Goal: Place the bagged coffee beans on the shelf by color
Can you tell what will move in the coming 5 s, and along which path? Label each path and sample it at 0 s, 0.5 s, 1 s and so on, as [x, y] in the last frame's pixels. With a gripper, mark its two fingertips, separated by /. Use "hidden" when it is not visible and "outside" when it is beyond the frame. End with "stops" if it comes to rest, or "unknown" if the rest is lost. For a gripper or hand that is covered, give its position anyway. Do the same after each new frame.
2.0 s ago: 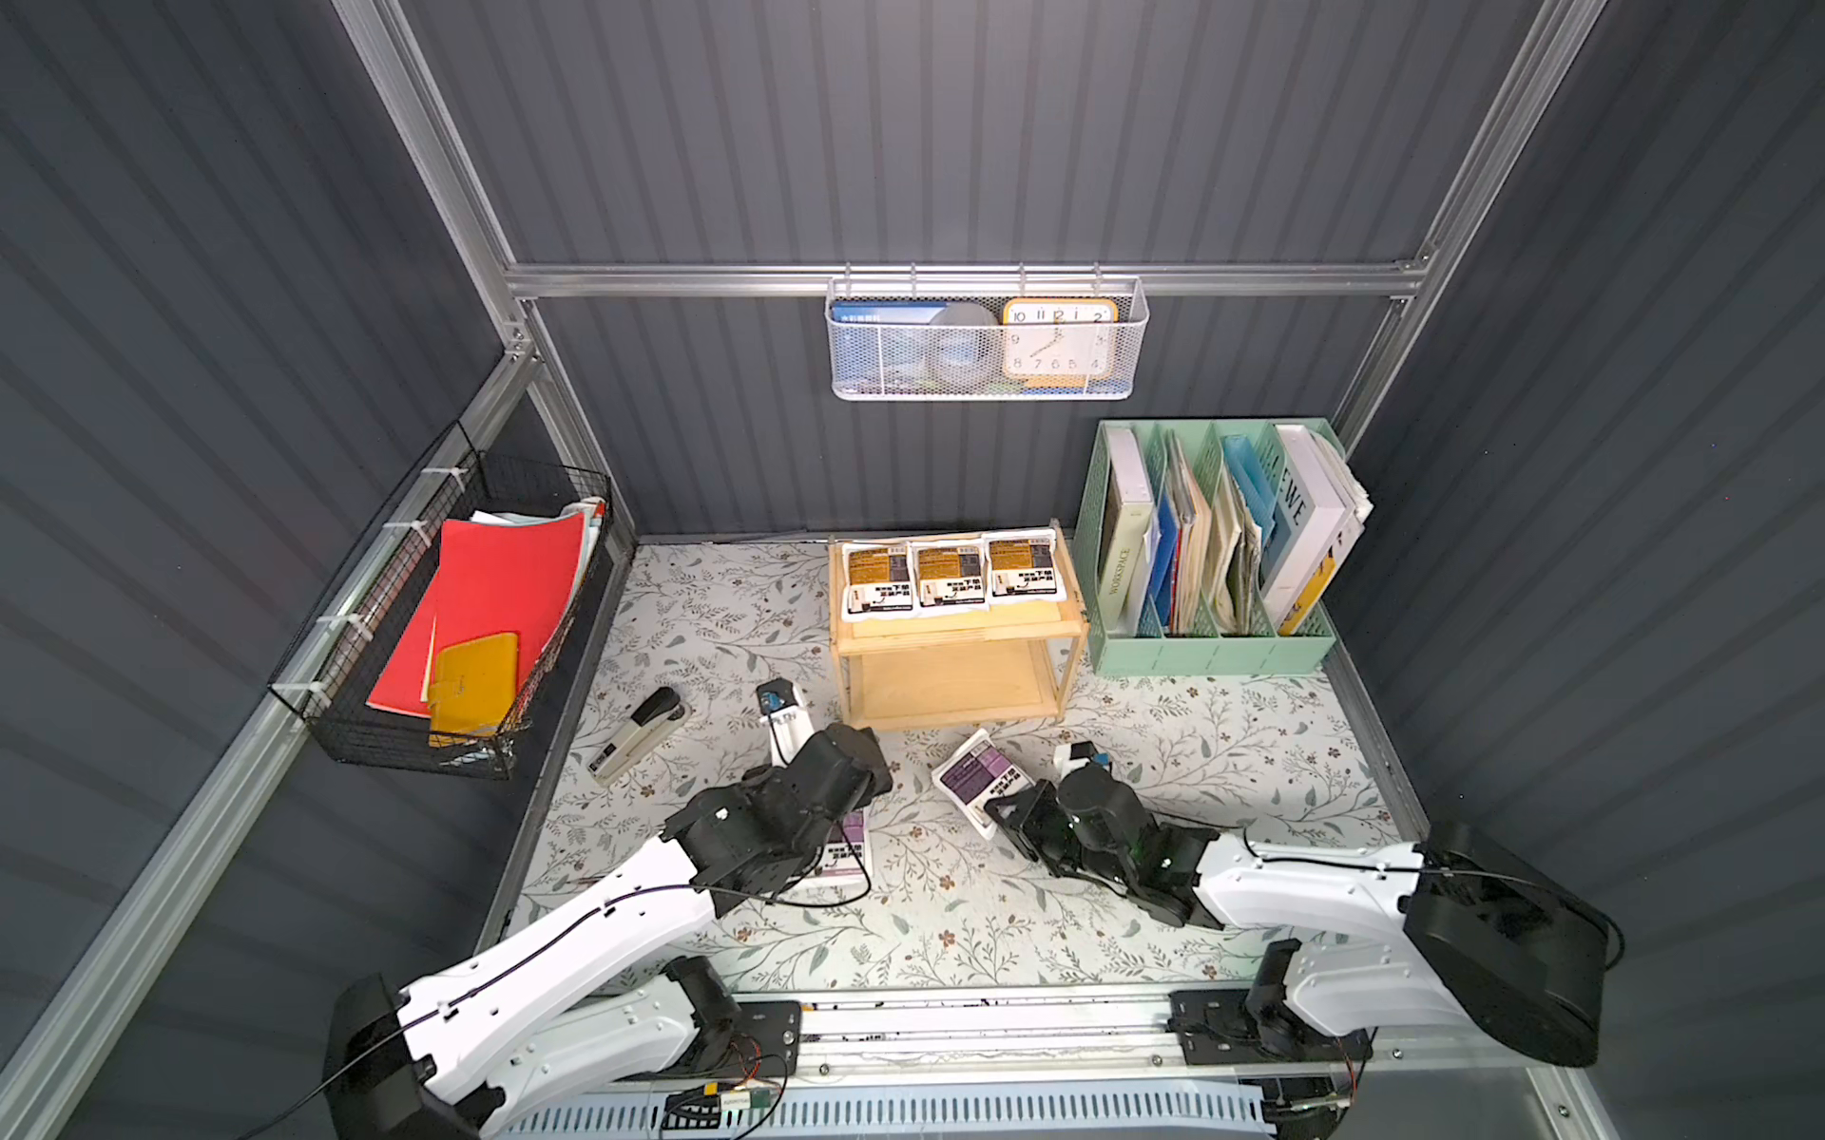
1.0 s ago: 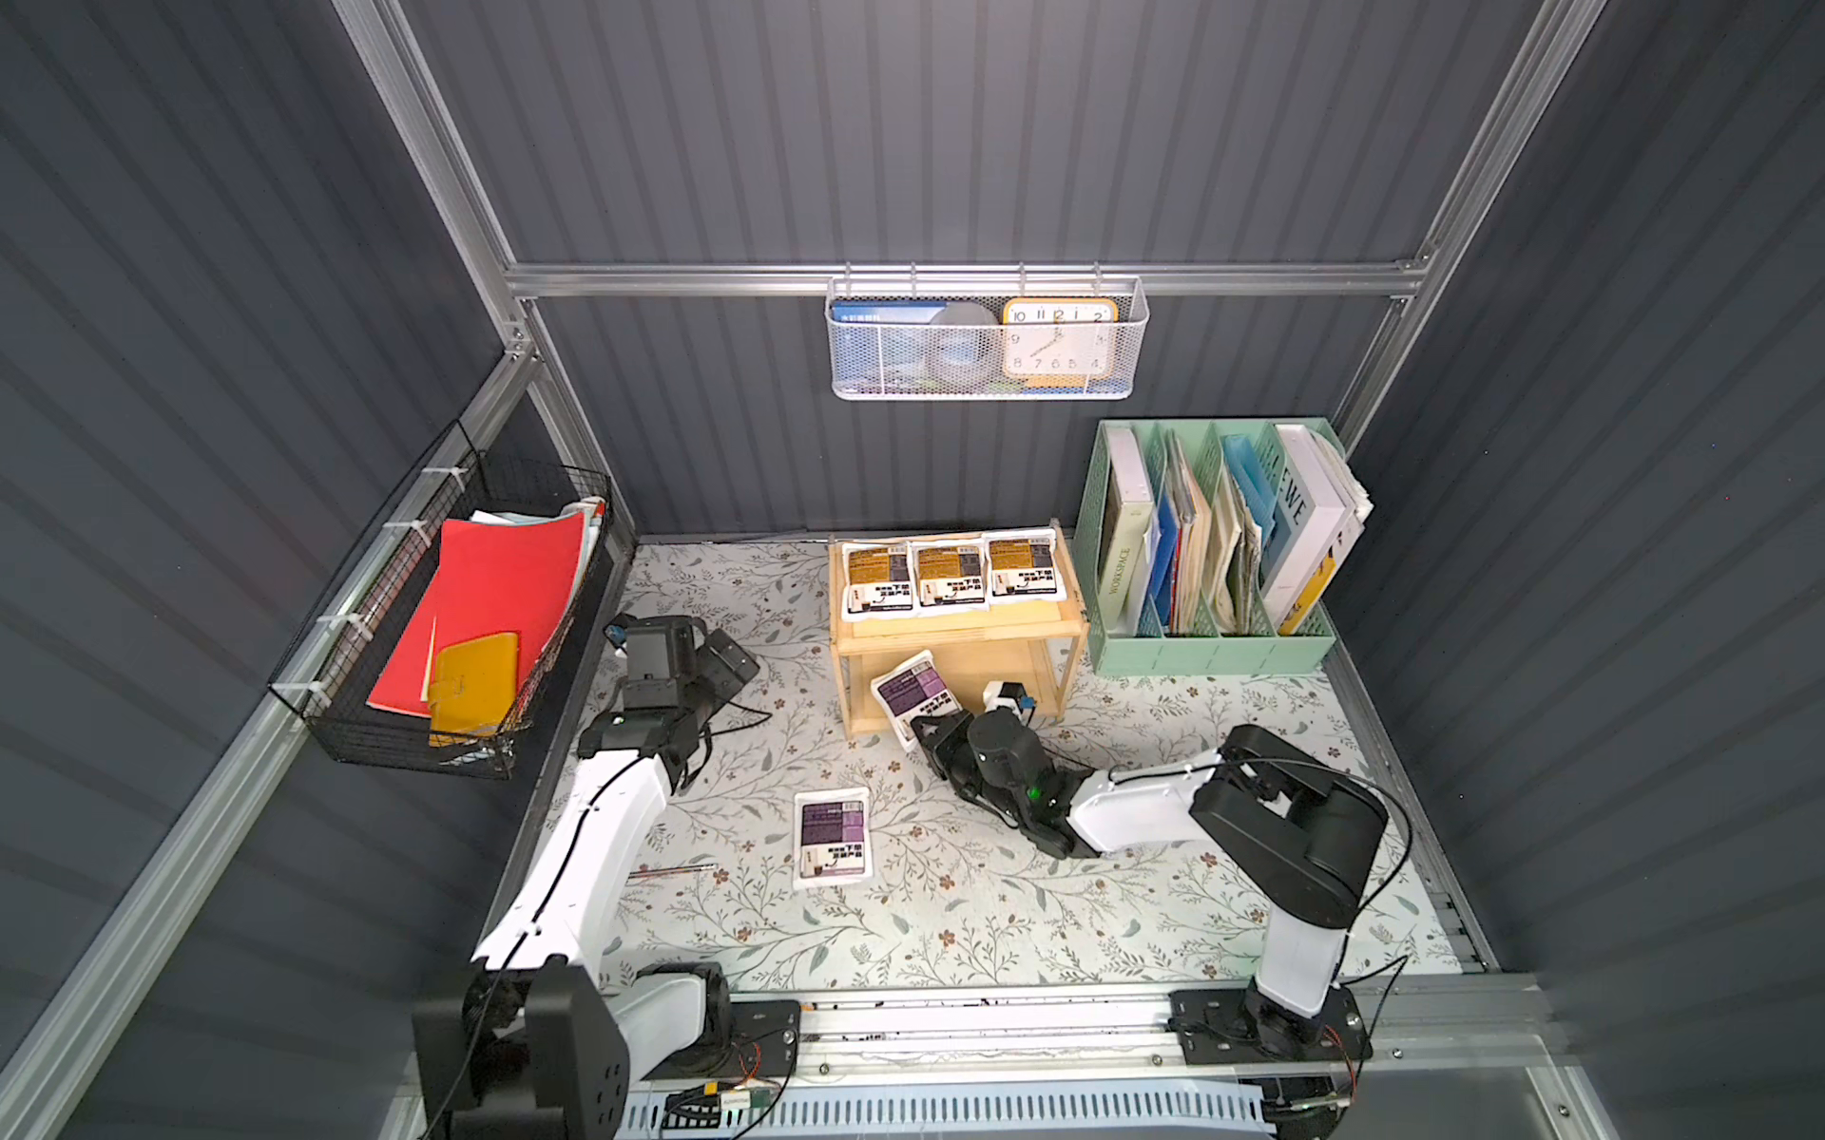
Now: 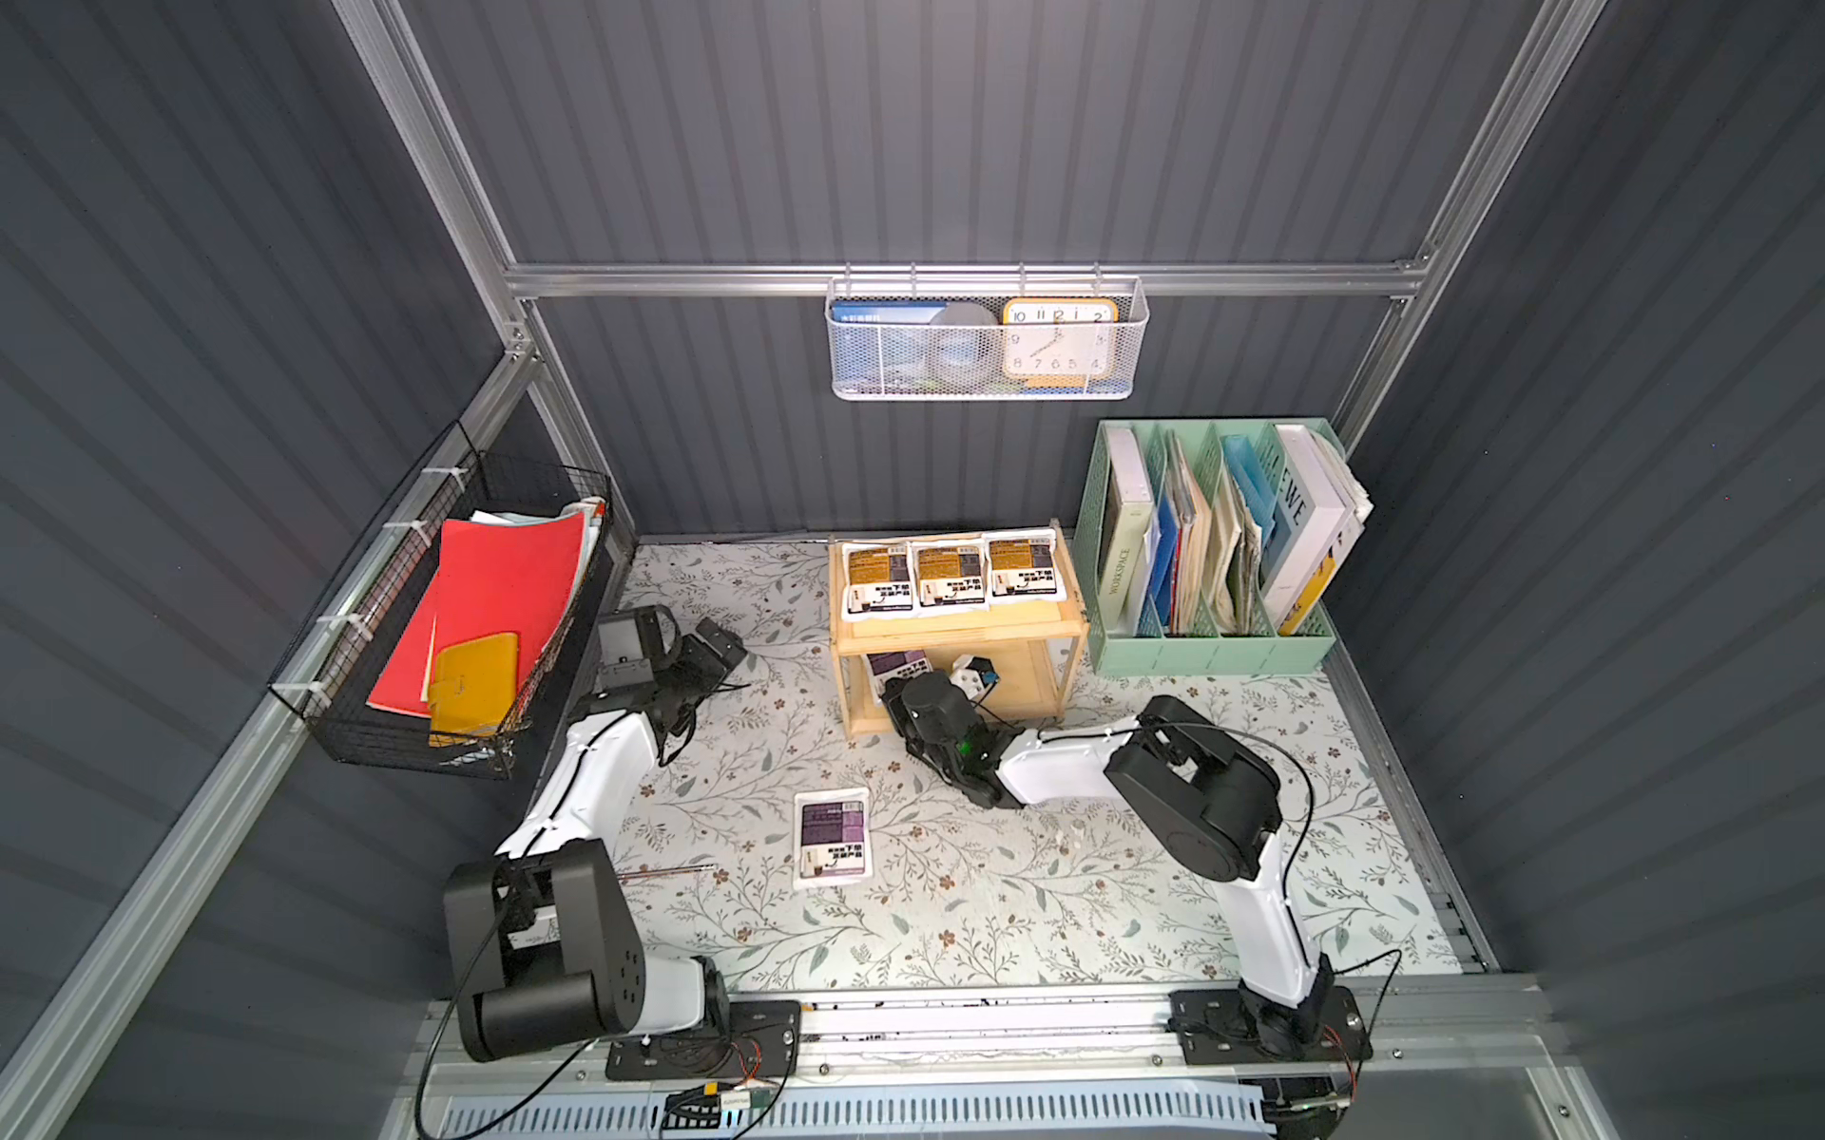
purple coffee bag: [833, 835] [833, 835] [833, 835] [833, 835] [833, 835] [833, 835] [833, 835] [833, 835] hidden [870, 807] [872, 804]
robot's left gripper: [692, 690]/[734, 641] [695, 683]/[737, 635] [697, 683]/[739, 635] [696, 684]/[739, 637] [695, 696]/[739, 649] [709, 757]/[757, 709] [767, 810]/[817, 765] [794, 843]/[846, 800] [868, 845]/[923, 815] [852, 814]/[914, 784] [791, 807]/[847, 765]
robot's right gripper: [887, 678]/[888, 680] [882, 678]/[884, 682] [868, 661]/[884, 691] [863, 662]/[889, 705] [879, 697]/[913, 736] [925, 749]/[970, 775] [965, 793]/[1013, 813] [989, 790]/[1036, 813] [1003, 788]/[1049, 813] [987, 808]/[1033, 832] [930, 800]/[972, 822]

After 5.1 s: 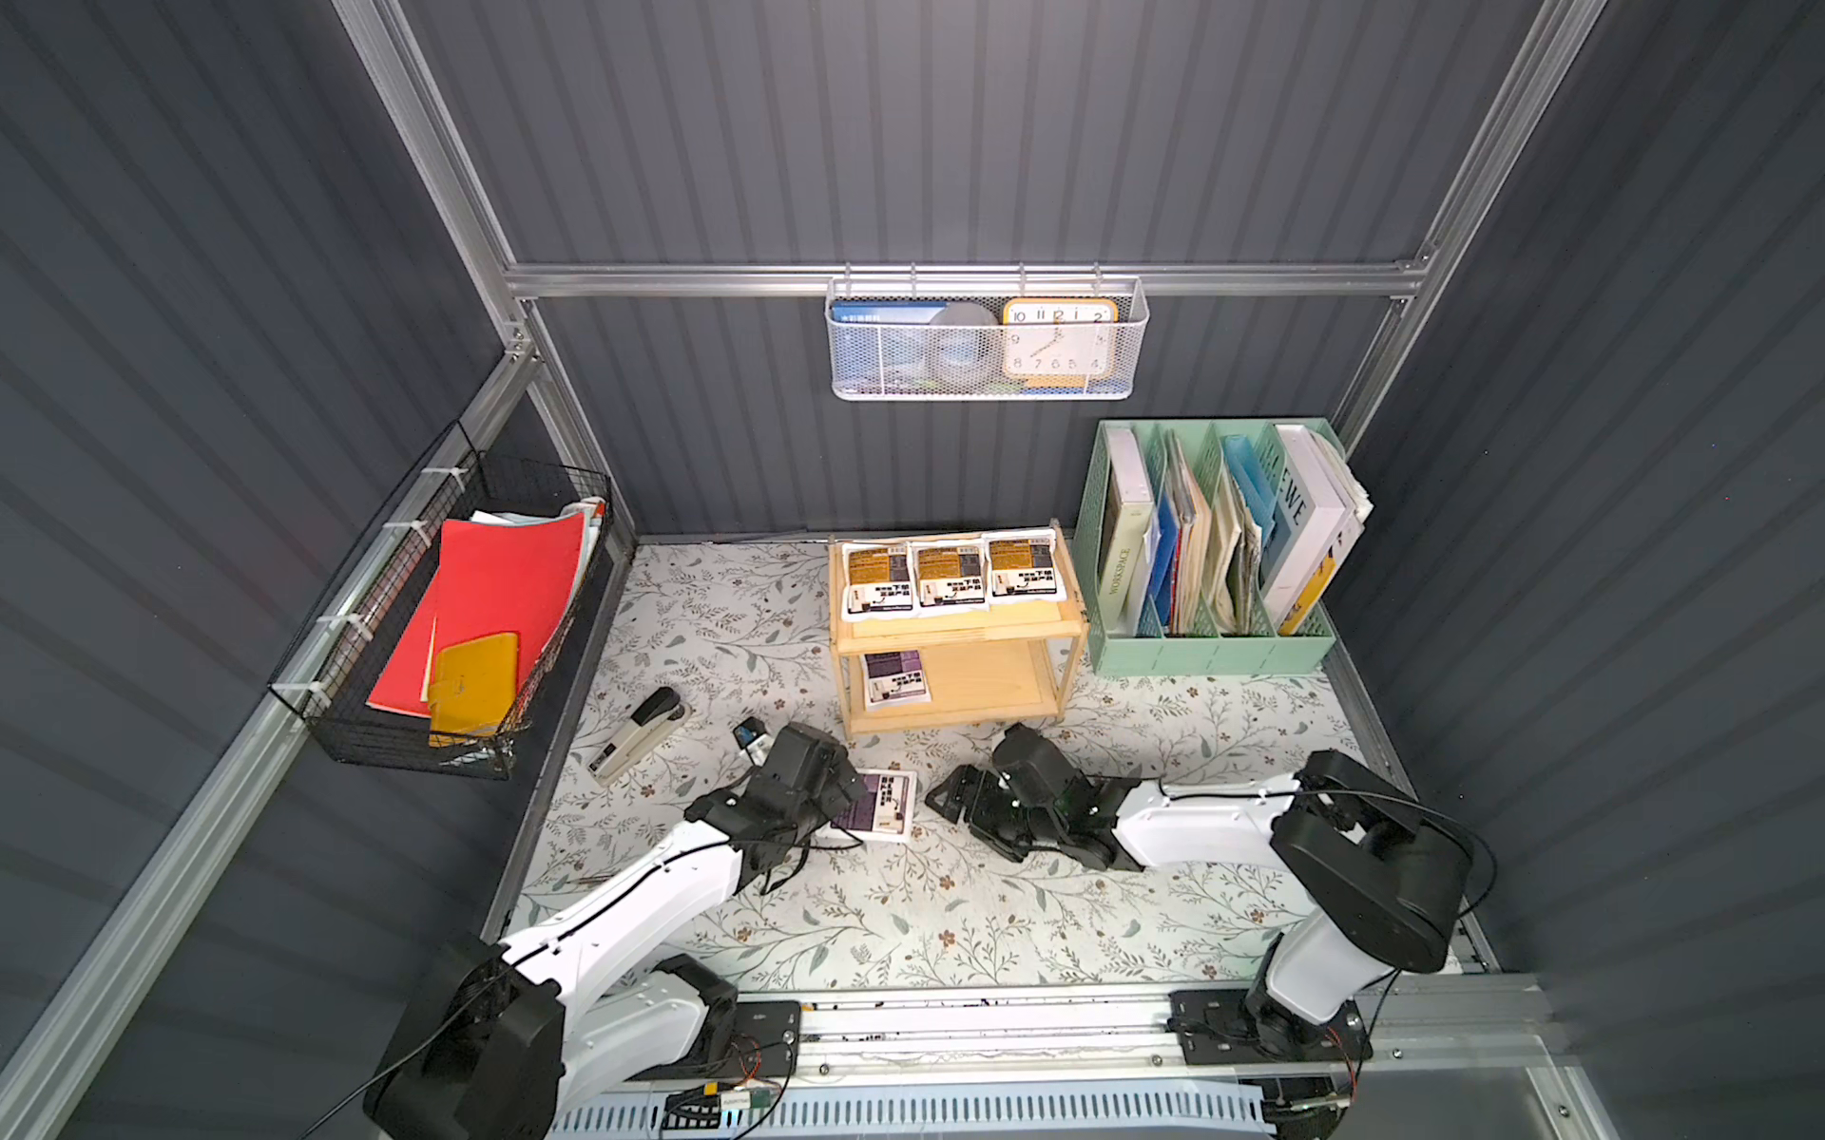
purple coffee bag: [873, 804] [873, 804] [870, 806] [870, 807] [870, 807] [867, 804] [874, 804] [912, 801] [969, 768] [998, 715] [994, 683]
robot's left gripper: [793, 811]/[849, 768] [796, 832]/[847, 784] [803, 820]/[856, 774] [780, 818]/[839, 774] [780, 848]/[838, 804] [783, 847]/[840, 803] [783, 846]/[841, 802] [789, 803]/[845, 755] [795, 770]/[845, 721] [809, 746]/[854, 699] [813, 754]/[856, 708]
robot's right gripper: [924, 798]/[965, 821] [897, 780]/[932, 806] [889, 778]/[923, 804] [889, 778]/[924, 803] [886, 779]/[920, 803] [871, 773]/[899, 799] [884, 793]/[891, 801] [927, 802]/[928, 802] [984, 769]/[984, 769] [1007, 723]/[1007, 724] [996, 679]/[996, 680]

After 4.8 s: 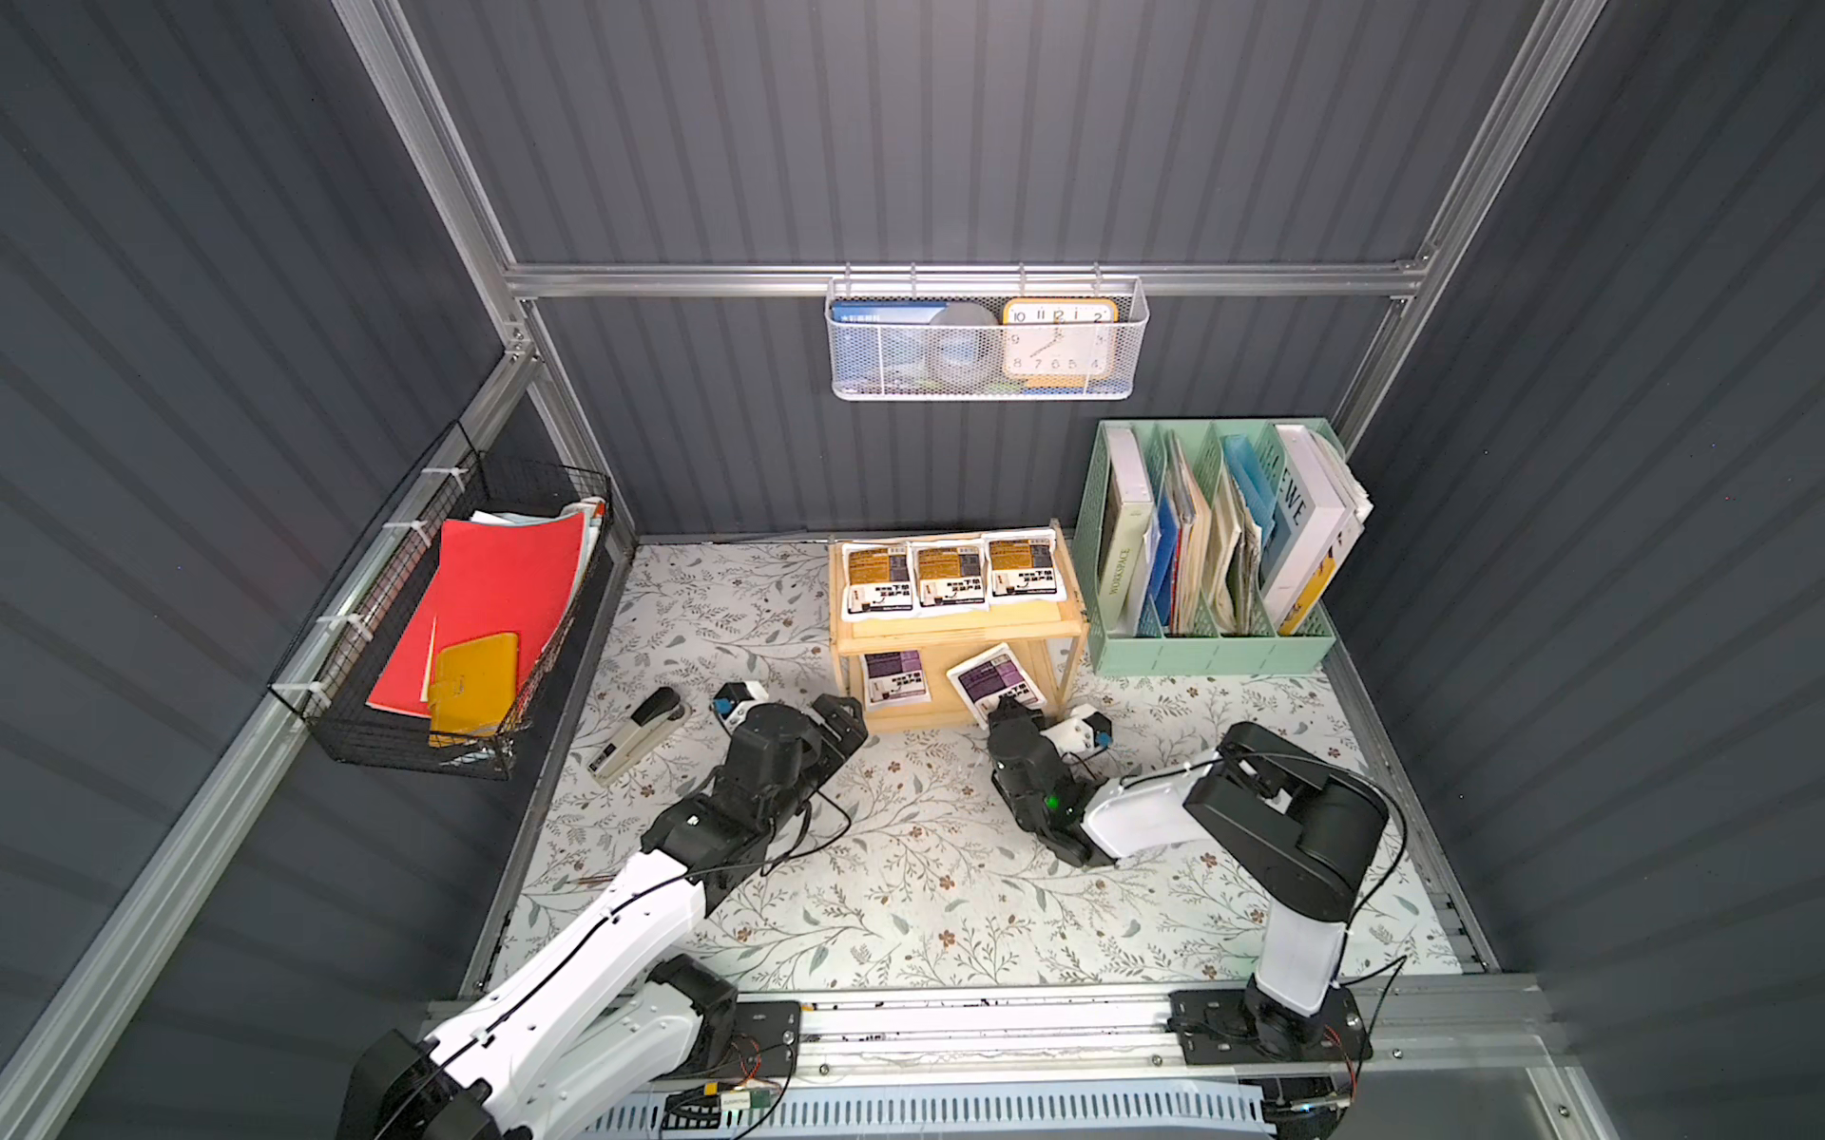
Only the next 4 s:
robot's left gripper: [812, 750]/[856, 704] [809, 757]/[853, 710] [807, 760]/[850, 712] [806, 763]/[848, 715] [800, 767]/[842, 718] [754, 699]/[810, 652] [700, 660]/[776, 632] [680, 666]/[750, 649] [671, 651]/[738, 641]
robot's right gripper: [1002, 695]/[1002, 697] [985, 671]/[985, 672] [973, 651]/[973, 681] [957, 648]/[962, 690] [962, 685]/[980, 732] [1048, 699]/[1080, 742] [1231, 689]/[1303, 725] [1233, 691]/[1304, 722] [1184, 680]/[1251, 692]

